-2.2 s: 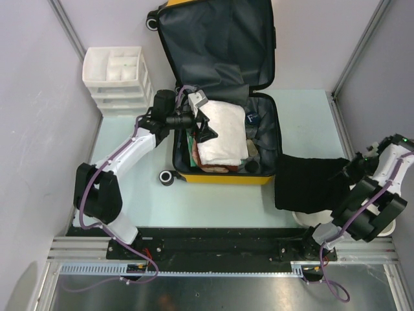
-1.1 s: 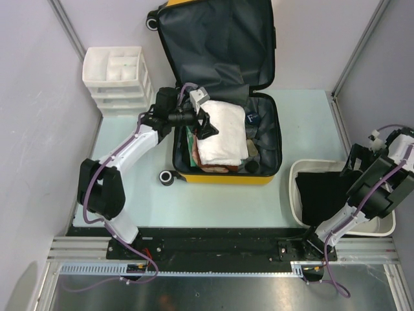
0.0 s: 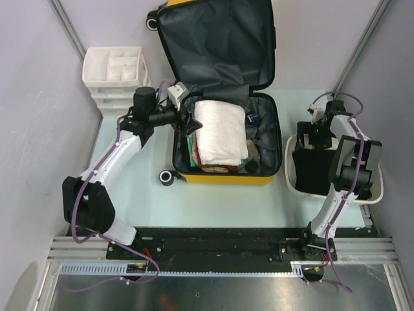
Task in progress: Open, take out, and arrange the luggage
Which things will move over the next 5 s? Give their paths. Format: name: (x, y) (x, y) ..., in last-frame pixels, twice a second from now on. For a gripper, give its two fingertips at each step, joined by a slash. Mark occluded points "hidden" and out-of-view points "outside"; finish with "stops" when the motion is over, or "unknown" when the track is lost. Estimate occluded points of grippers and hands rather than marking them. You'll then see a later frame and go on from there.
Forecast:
folded black cloth: (331, 174) (326, 161) stops
white plastic basin: (333, 169) (329, 158) (329, 155) stops
white towel: (221, 133) (221, 133) (221, 133) (221, 133) (221, 128) (220, 124) (220, 118) (223, 111) (257, 119) (295, 135) (317, 149)
robot's left gripper: (191, 112)/(202, 125) (188, 114)/(200, 126) (189, 131)/(198, 144) (212, 155)/(211, 166) (214, 157)/(213, 159) (220, 145)/(220, 145) (219, 135)/(219, 135) (200, 93)/(208, 113) (189, 81)/(201, 99) (197, 89)/(207, 106) (200, 92)/(211, 109)
robot's right gripper: (296, 149)/(314, 150) (296, 125)/(314, 124) (235, 146)/(244, 132) (237, 143)/(246, 129) (239, 150)/(249, 132) (227, 156)/(234, 135) (221, 144)/(227, 131) (230, 111)/(231, 110) (262, 109)/(262, 109) (319, 127)/(320, 128) (331, 157)/(332, 157)

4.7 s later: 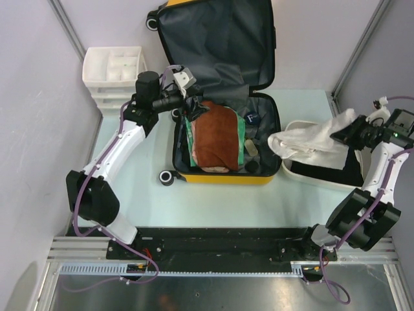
white towel: (314, 143) (320, 155) stops
brown towel: (216, 137) (216, 137) (216, 137) (216, 137) (216, 137) (216, 137) (216, 137) (216, 137) (216, 133) (216, 124) (219, 120)
robot's left gripper: (200, 92)/(210, 108) (201, 98)/(211, 114) (196, 109)/(208, 123) (193, 138)/(200, 146) (195, 159)/(199, 162) (200, 163)/(203, 164) (198, 166)/(204, 166) (199, 165)/(202, 164) (204, 156)/(204, 156) (208, 142)/(208, 142) (209, 139)/(209, 139)
robot's right gripper: (333, 136)/(333, 136) (334, 155)/(335, 155) (331, 146)/(350, 150) (268, 135)/(285, 119) (227, 164)/(231, 150) (225, 160)/(229, 147) (225, 160)/(230, 145) (225, 161)/(230, 144) (221, 160)/(228, 138) (208, 159)/(217, 137) (211, 144)/(220, 131)

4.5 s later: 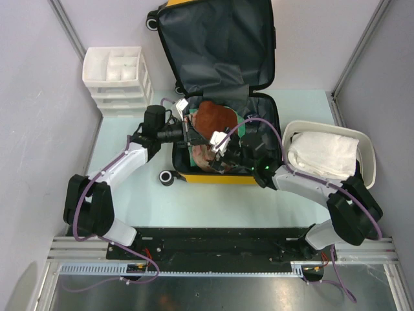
brown towel: (216, 123) (219, 120) (222, 117) (231, 129) (286, 143) (312, 146) (319, 158) stops
robot's left gripper: (208, 142)/(208, 142) (209, 139)/(209, 139) (191, 117)/(200, 115) (179, 110)/(189, 107) (186, 115)/(197, 114) (187, 117)/(198, 116) (183, 121)/(196, 123) (193, 129)/(206, 136) (202, 138)/(214, 143) (212, 133)/(212, 133) (218, 139)/(218, 139)
robot's right gripper: (207, 159)/(217, 138) (212, 143)/(220, 131) (222, 118)/(223, 118) (240, 119)/(240, 119) (306, 129)/(306, 129) (338, 142)/(339, 142) (335, 149)/(355, 156) (309, 123)/(332, 118) (268, 132)/(288, 123) (262, 133)/(280, 124) (242, 139)/(256, 124)

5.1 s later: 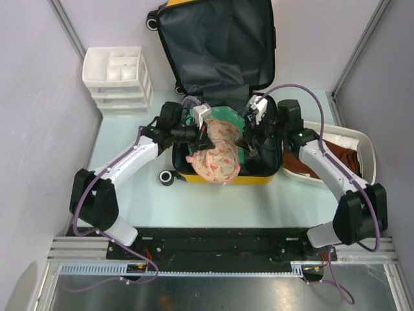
pink patterned mesh pouch: (216, 150) (213, 151) (213, 149) (217, 144) (217, 143) (217, 139) (237, 129) (295, 117) (333, 138) (323, 152) (322, 156)
robot's left gripper: (215, 146)/(215, 146) (210, 151)/(210, 151) (207, 148)/(207, 148) (189, 136)/(195, 141) (183, 135)/(193, 142) (180, 135)/(190, 142) (180, 133)/(192, 141) (191, 125)/(204, 138) (196, 125)/(208, 138) stops
robot's right gripper: (235, 143)/(246, 127) (212, 154)/(215, 138) (215, 148)/(215, 148) (222, 127)/(222, 127) (212, 140)/(226, 131) (214, 142)/(222, 139) (226, 123)/(226, 123) (297, 117)/(297, 117) (333, 132)/(333, 132) (320, 158)/(322, 147) (311, 147)/(315, 125)

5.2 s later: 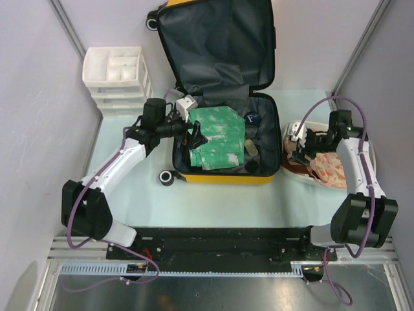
green tie-dye garment: (216, 138) (216, 138) (216, 138) (217, 137) (218, 135) (219, 134) (219, 128) (220, 126) (231, 105) (271, 119) (296, 132)
robot's left gripper: (195, 127)/(208, 140) (193, 126)/(206, 139) (186, 127)/(201, 137) (198, 144)/(200, 159) (203, 153)/(202, 161) (207, 149)/(207, 149) (209, 137)/(209, 137) (209, 135)/(209, 135) (190, 82)/(199, 96) (195, 96)/(204, 109) (206, 103)/(214, 118)
robot's right gripper: (289, 159)/(292, 142) (299, 174)/(300, 160) (284, 148)/(293, 126) (253, 150)/(263, 133) (252, 149)/(263, 132) (242, 146)/(251, 127) (222, 156)/(225, 134) (221, 140)/(222, 132) (233, 105)/(235, 101) (285, 116)/(288, 117) (329, 132)/(332, 134)

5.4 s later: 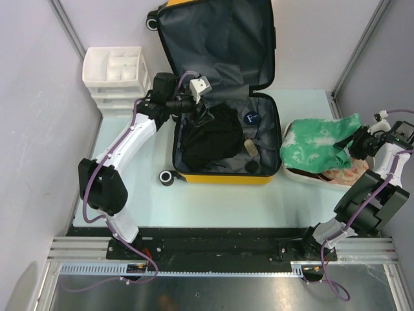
robot's left gripper: (206, 102)/(214, 117) (205, 106)/(213, 121) (196, 107)/(209, 123) (198, 133)/(207, 150) (203, 138)/(209, 157) (203, 119)/(210, 133) (203, 124)/(210, 143) (206, 137)/(212, 155) (209, 143)/(210, 146) (212, 137)/(212, 137) (213, 144)/(216, 159)
robot's right gripper: (336, 146)/(339, 148) (342, 142)/(363, 148) (324, 123)/(348, 119) (320, 153)/(338, 154) (317, 145)/(338, 143) (296, 136)/(317, 129) (274, 137)/(291, 126) (268, 136)/(284, 125) (259, 136)/(274, 123) (242, 133)/(254, 115) (245, 130)/(257, 113)

